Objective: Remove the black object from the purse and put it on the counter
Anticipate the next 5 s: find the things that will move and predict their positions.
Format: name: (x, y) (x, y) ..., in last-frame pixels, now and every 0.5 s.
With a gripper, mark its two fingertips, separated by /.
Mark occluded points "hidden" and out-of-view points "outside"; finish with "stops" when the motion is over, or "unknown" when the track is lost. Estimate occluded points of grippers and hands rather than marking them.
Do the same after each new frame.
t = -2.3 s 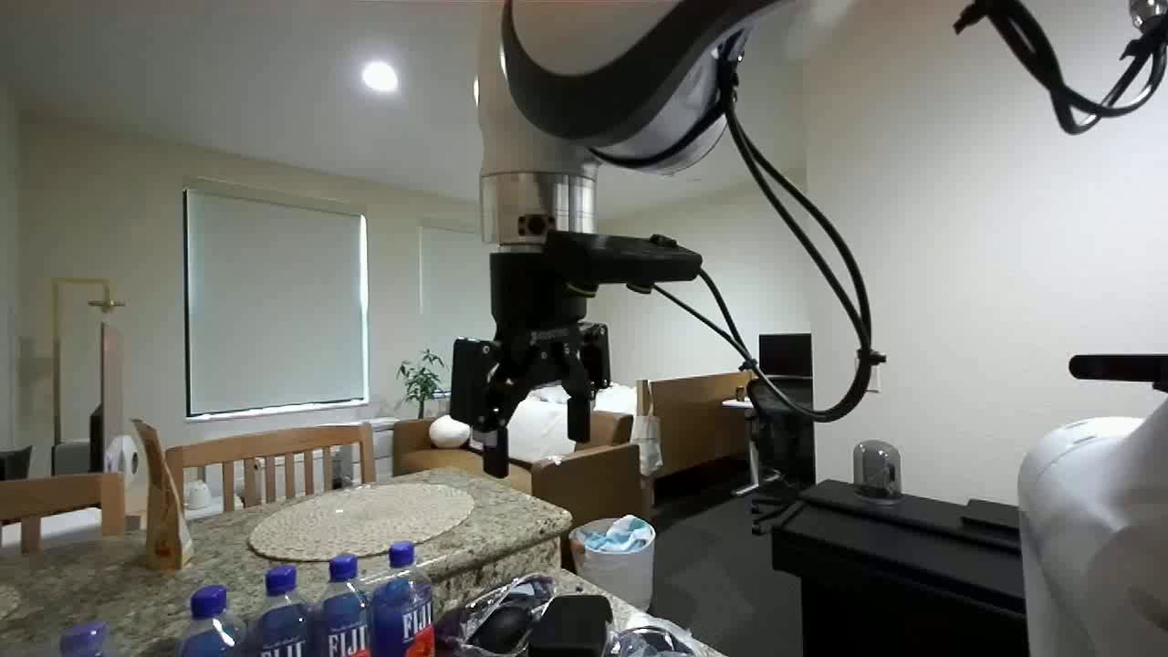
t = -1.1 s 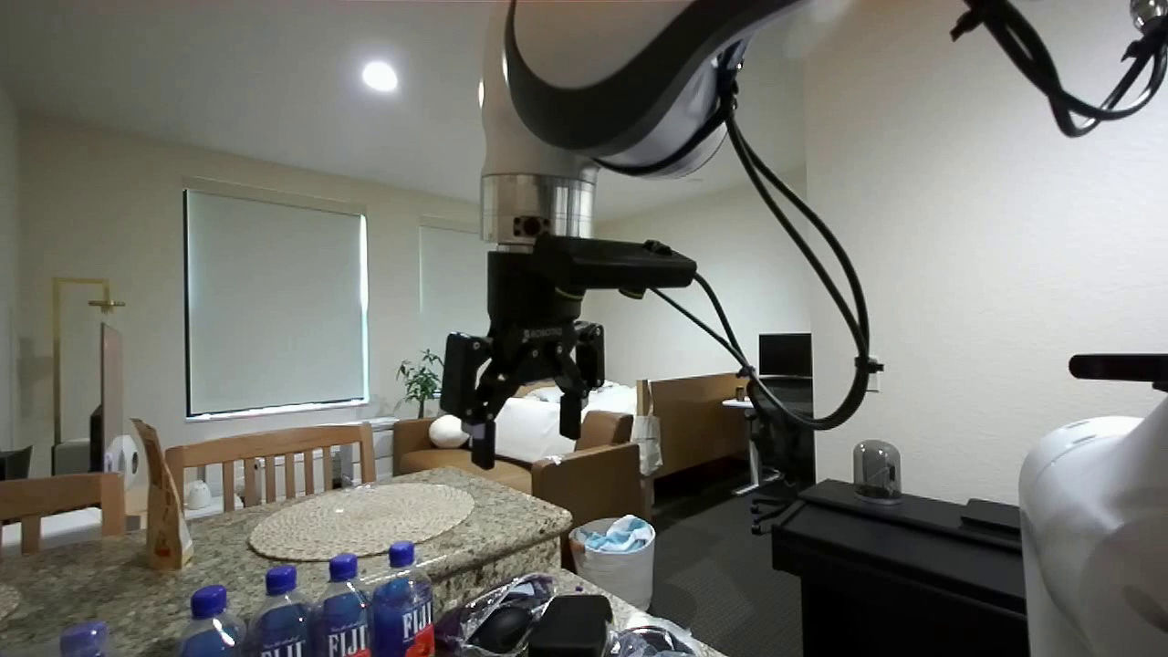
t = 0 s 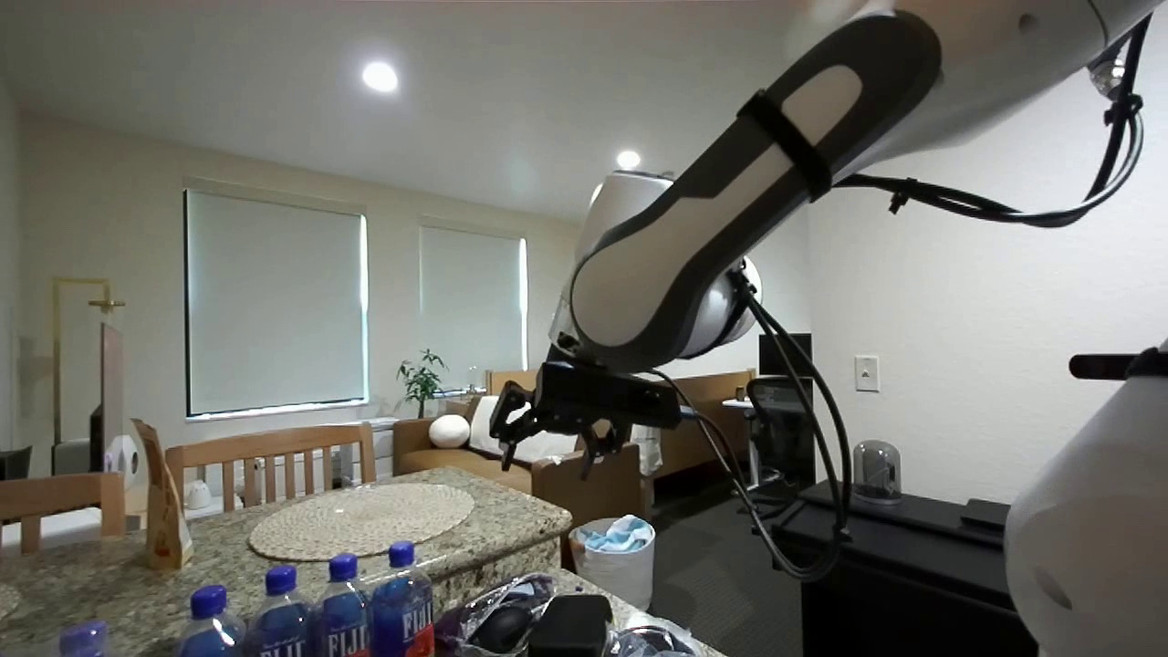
gripper: (579, 476)/(508, 467) (574, 477)/(503, 468) (580, 488)/(513, 467) (573, 574)/(517, 535) (567, 579)/(517, 534) (563, 591)/(514, 545) (553, 653)/(507, 601) outside/(490, 606) (500, 641)/(475, 608) (494, 622)/(489, 616) (538, 581)/(534, 575)

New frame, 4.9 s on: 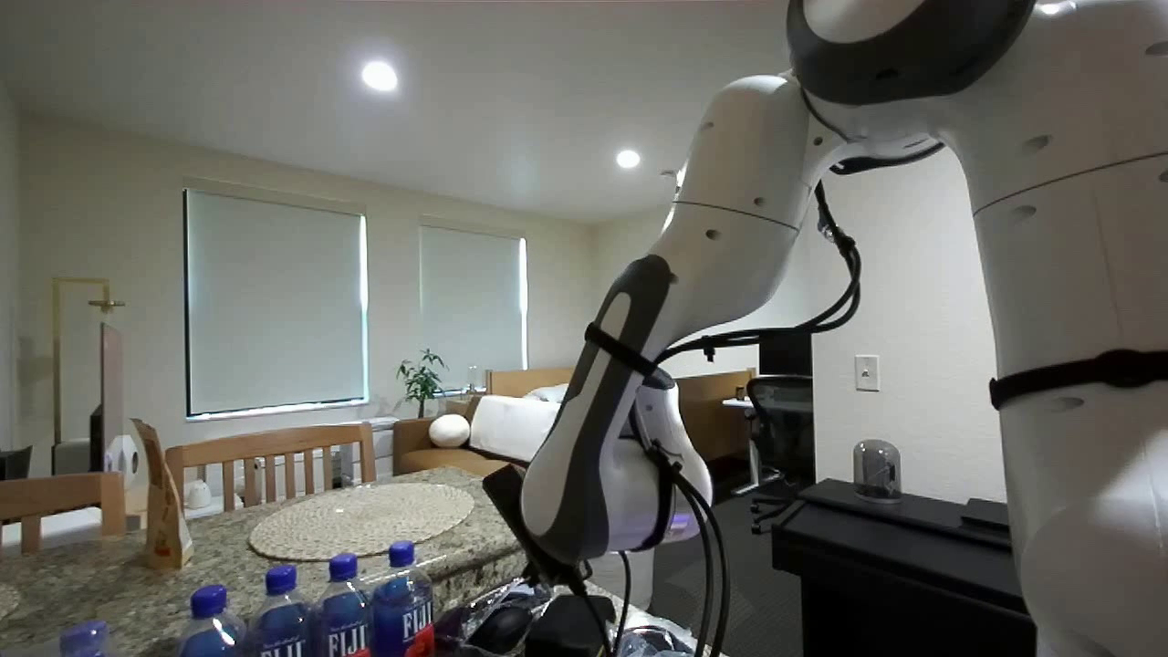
gripper: (531, 584)/(527, 577) (552, 602)/(548, 596) (535, 622)/(532, 616) (528, 613)/(525, 608) (494, 580)/(491, 576) (480, 606)/(477, 602) (483, 626)/(480, 621) (496, 632)/(491, 623) (507, 646)/(485, 611) (503, 644)/(489, 620) (497, 635)/(494, 631)

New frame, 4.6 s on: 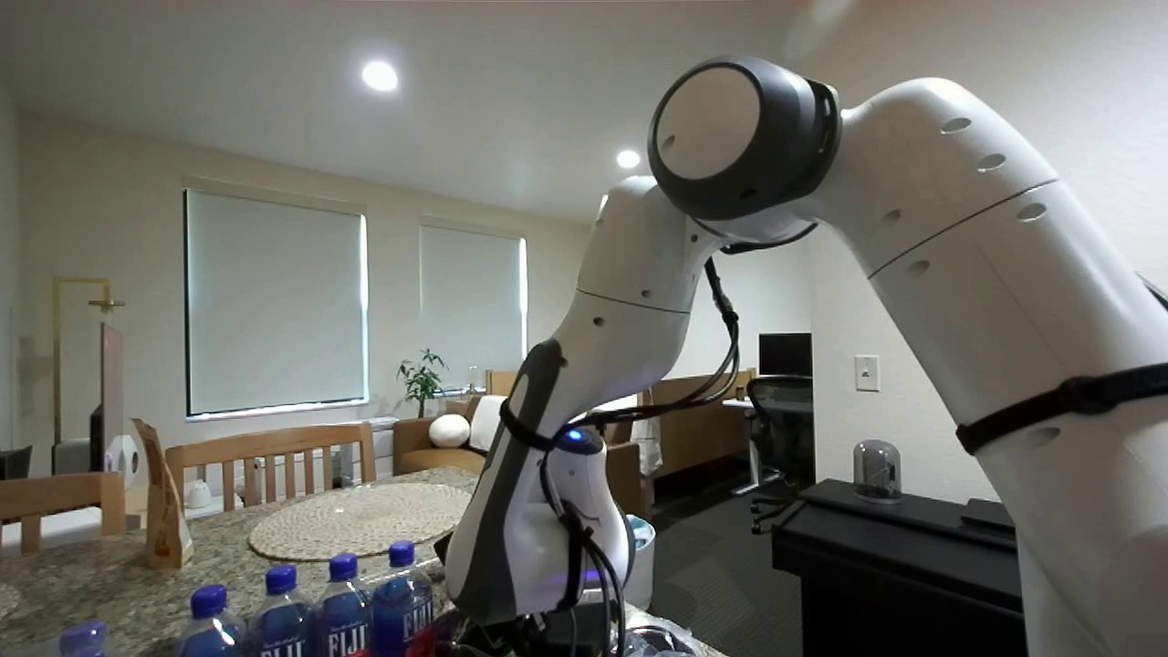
gripper: (501, 642)/(490, 623) (496, 635)/(494, 631) (476, 644)/(473, 639) (484, 622)/(480, 616) (517, 620)/(508, 609) (538, 638)/(512, 606) (529, 632)/(494, 591) (518, 651)/(479, 608) outside/(484, 621) (517, 650)/(491, 623) (507, 643)/(500, 635)

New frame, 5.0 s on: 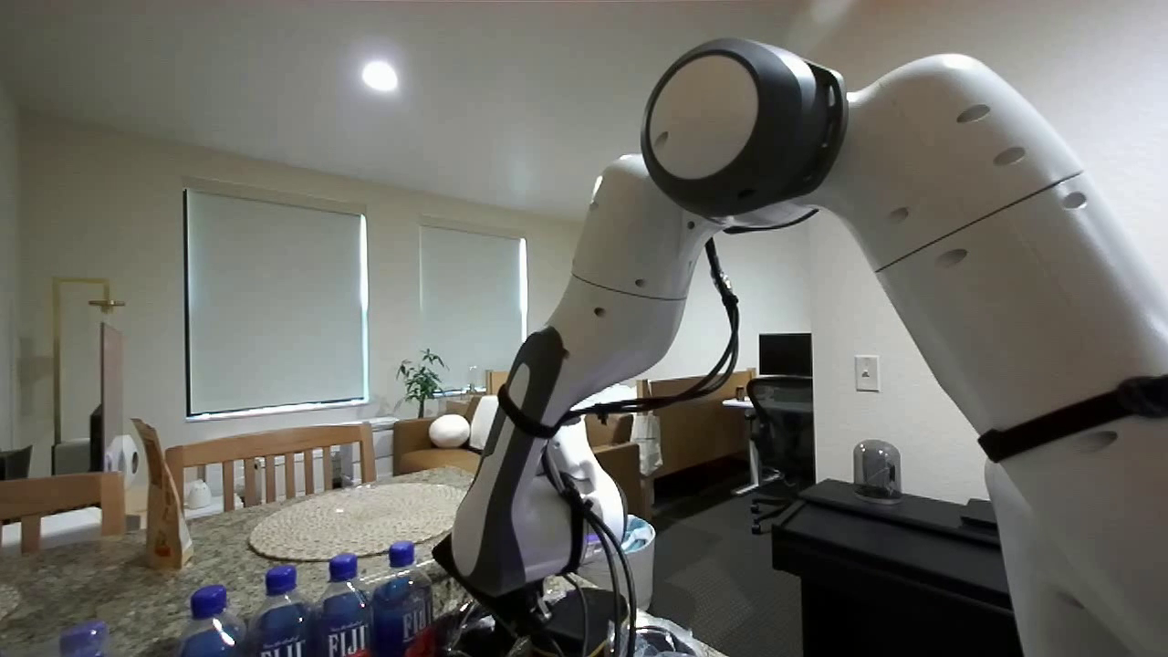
black computer mouse: (485, 639) (485, 639) (485, 639) (485, 635) (485, 637) (485, 639) hidden hidden hidden hidden (501, 617)
Fiji water bottle: (402, 617) (402, 617) (402, 617) (402, 617) (402, 617) (402, 617) (401, 617) (393, 620) (383, 628) stops
Fiji water bottle: (343, 624) (343, 624) (343, 624) (343, 624) (343, 624) (343, 624) (342, 624) (333, 626) (321, 631) stops
Fiji water bottle: (281, 630) (281, 630) (281, 630) (281, 630) (281, 630) (281, 630) (281, 630) (272, 632) (257, 635) stops
Fiji water bottle: (210, 639) (210, 639) (210, 639) (210, 639) (210, 639) (210, 639) (210, 639) (199, 641) (181, 644) stops
gripper: (507, 643)/(500, 635) (509, 645)/(497, 634) (516, 650)/(483, 619) (509, 652)/(465, 613) (519, 651)/(473, 615) (512, 647)/(470, 610) (492, 646)/(470, 625) (472, 647)/(467, 643) outside outside/(491, 655) (514, 624)/(510, 620)

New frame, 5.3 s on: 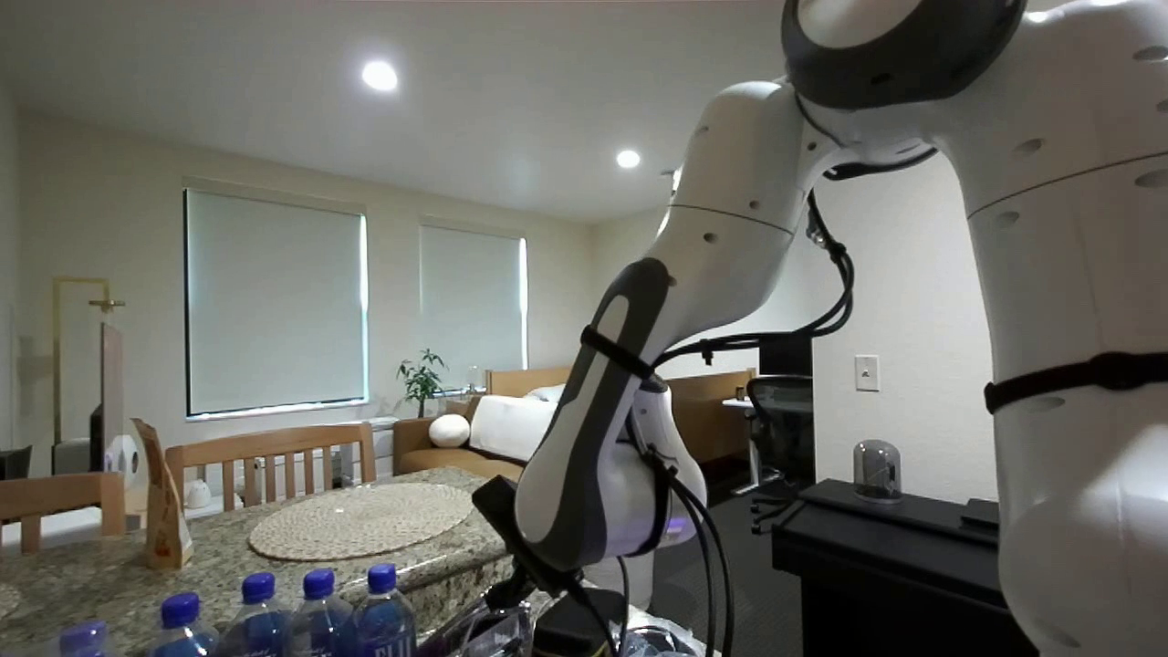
black computer mouse: (509, 593) (496, 593) (483, 593) (476, 593) (494, 534) (513, 456) (539, 478) (604, 553) hidden hidden hidden
gripper: (519, 592)/(515, 587) (519, 497)/(516, 493) (508, 542)/(504, 538) (485, 587)/(480, 583) (520, 546)/(511, 542) (520, 414)/(493, 394) (514, 427)/(469, 401) (495, 475)/(443, 450) (492, 559)/(429, 535) (500, 598)/(432, 574) (508, 652)/(437, 623)

